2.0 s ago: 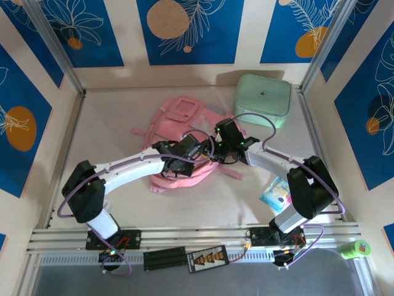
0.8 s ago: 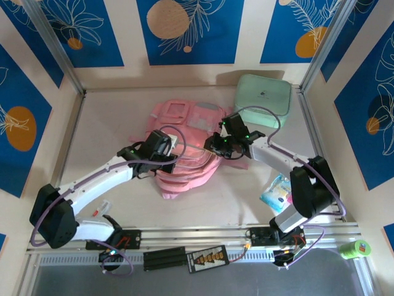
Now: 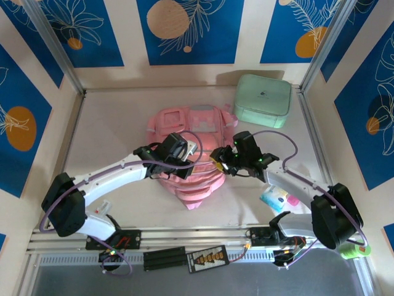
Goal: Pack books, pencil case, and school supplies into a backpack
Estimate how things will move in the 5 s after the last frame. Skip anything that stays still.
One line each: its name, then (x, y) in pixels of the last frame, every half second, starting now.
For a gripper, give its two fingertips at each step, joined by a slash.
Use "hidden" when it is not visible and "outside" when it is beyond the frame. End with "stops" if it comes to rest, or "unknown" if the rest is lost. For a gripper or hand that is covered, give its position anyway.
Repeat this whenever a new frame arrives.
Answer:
small clear plastic case: (98, 213) (98, 213) (98, 213) (98, 213) (98, 213) (98, 213) (98, 212) (104, 205) (117, 192) (130, 180) (134, 174)
robot's left gripper: (191, 167)/(191, 167) (186, 166)/(186, 166) (164, 164)/(164, 164) (159, 154)/(159, 154) (150, 144)/(158, 146) (114, 172)/(132, 163) (92, 201)/(108, 184) (91, 212)/(105, 193) (97, 209)/(110, 190) (118, 184)/(136, 171) (127, 161)/(148, 154)
robot's right gripper: (215, 153)/(219, 160) (217, 152)/(218, 153) (219, 150)/(220, 151) (220, 149)/(220, 149) (219, 144)/(225, 151) (216, 133)/(229, 143) (214, 134)/(230, 145) (215, 133)/(231, 143) (214, 134)/(231, 145) (215, 132)/(230, 144) (216, 135)/(231, 147)

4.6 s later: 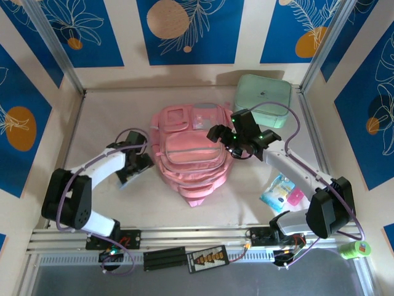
small clear plastic case: (133, 177) (134, 174) (135, 171) (138, 172) (142, 174) (141, 170) (158, 155) (173, 154) (194, 151) (217, 147) (232, 145)
robot's left gripper: (127, 175)/(145, 164) (124, 162)/(145, 155) (128, 171)/(148, 165) (134, 181)/(152, 179) (134, 180)/(145, 178) (135, 178)/(143, 176) (152, 159)/(159, 159) (169, 157)/(176, 158) (169, 155)/(178, 157) (168, 141)/(187, 151) (185, 144)/(193, 159)
robot's right gripper: (215, 132)/(231, 144) (215, 135)/(231, 147) (214, 135)/(229, 147) (214, 134)/(228, 146) (212, 136)/(226, 147) (211, 135)/(225, 146) (192, 136)/(204, 144) (180, 136)/(190, 142) (178, 140)/(180, 142) (218, 126)/(221, 128) (243, 135)/(245, 137)

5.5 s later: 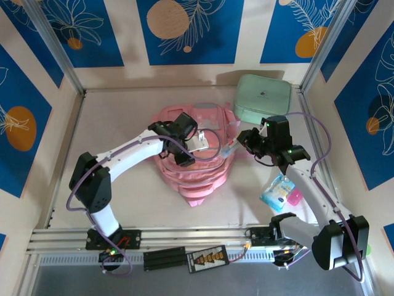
pink backpack: (195, 149) (197, 148) (198, 148) (200, 147) (200, 147) (200, 149) (200, 149) (200, 148) (201, 147) (198, 144) (196, 140)
small clear plastic case: (234, 146) (227, 147) (220, 149) (208, 144) hidden hidden hidden hidden hidden hidden hidden
robot's left gripper: (187, 150)/(190, 158) (188, 149)/(188, 149) (194, 127)/(194, 127) (200, 122)/(200, 122) (201, 122)/(201, 122) (191, 129)/(206, 137) (163, 144)/(175, 142) (178, 148)/(183, 147) (181, 146)/(181, 146) (175, 146)/(175, 146) (181, 143)/(181, 143)
robot's right gripper: (243, 134)/(245, 137) (253, 136)/(255, 138) (236, 137)/(237, 140) (214, 129)/(216, 133) (225, 126)/(230, 135) (247, 138)/(255, 150) (234, 149)/(245, 160) (229, 153)/(239, 162) (225, 151)/(232, 156) (214, 129)/(222, 132) (214, 132)/(223, 137)

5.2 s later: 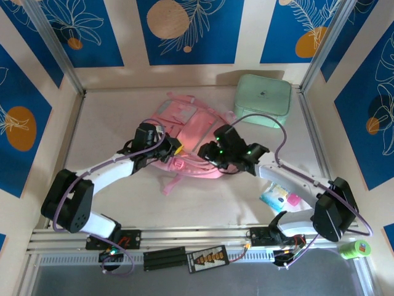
pink backpack: (195, 139) (195, 139) (194, 139) (194, 138) (195, 139) (195, 140) (194, 139) (188, 140) (181, 142) stops
robot's left gripper: (182, 143)/(182, 143) (183, 144)/(183, 144) (184, 143)/(184, 143) (184, 143)/(184, 143) (184, 145)/(184, 145) (184, 146)/(184, 146) (184, 145)/(184, 145) (154, 133)/(161, 127) (142, 149)/(152, 137) (150, 144)/(154, 137) (155, 144)/(155, 143)
robot's right gripper: (204, 148)/(211, 153) (192, 150)/(197, 154) (190, 149)/(195, 152) (193, 150)/(194, 150) (211, 156)/(212, 156) (211, 157)/(214, 157) (222, 150)/(223, 150) (196, 157)/(196, 157) (168, 152)/(169, 152) stops

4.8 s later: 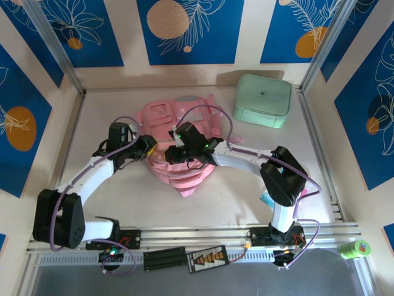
pink backpack: (179, 142) (179, 142) (180, 142) (179, 142) (177, 141) (177, 141) (178, 141) (181, 140) (187, 138) stops
robot's left gripper: (153, 145)/(156, 141) (155, 144)/(155, 144) (155, 146)/(155, 146) (141, 140)/(147, 134) (137, 147)/(143, 140) (145, 147)/(148, 142) (148, 145)/(148, 145) (151, 143)/(151, 143) (163, 145)/(169, 140) (126, 128)/(146, 119) (93, 149)/(115, 140)
robot's right gripper: (168, 152)/(169, 152) (184, 152)/(184, 152) (209, 149)/(210, 149) (189, 159)/(189, 159) (163, 157)/(164, 157) (166, 160)/(166, 160) (185, 158)/(185, 158) (194, 148)/(194, 148) (214, 139)/(215, 139) (242, 120)/(263, 128) (274, 140)/(295, 152)

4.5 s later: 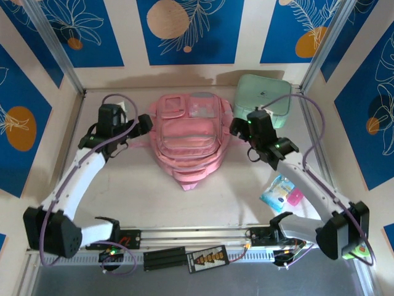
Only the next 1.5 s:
robot's left gripper: (125, 127)/(145, 119) (93, 149)/(115, 140) (107, 146)/(129, 143) (111, 143)/(132, 140)
robot's right gripper: (243, 120)/(264, 129) (274, 140)/(295, 152) (261, 138)/(282, 142) (257, 135)/(277, 138)

